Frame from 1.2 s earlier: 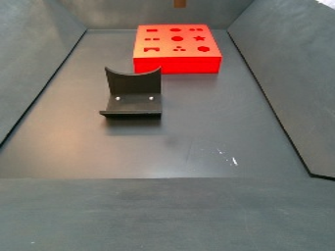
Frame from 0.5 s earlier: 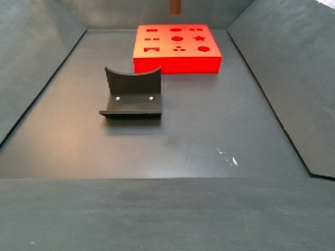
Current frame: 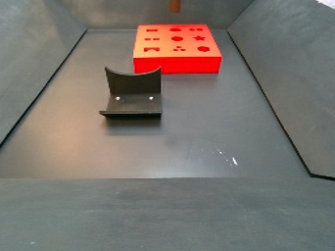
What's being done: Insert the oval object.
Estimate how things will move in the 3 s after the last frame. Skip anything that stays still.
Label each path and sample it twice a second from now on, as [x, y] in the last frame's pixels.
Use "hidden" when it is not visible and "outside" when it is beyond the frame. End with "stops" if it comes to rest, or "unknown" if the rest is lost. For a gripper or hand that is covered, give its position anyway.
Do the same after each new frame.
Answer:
brown oval peg: [175, 6] [175, 10] [176, 13] [176, 14] stops

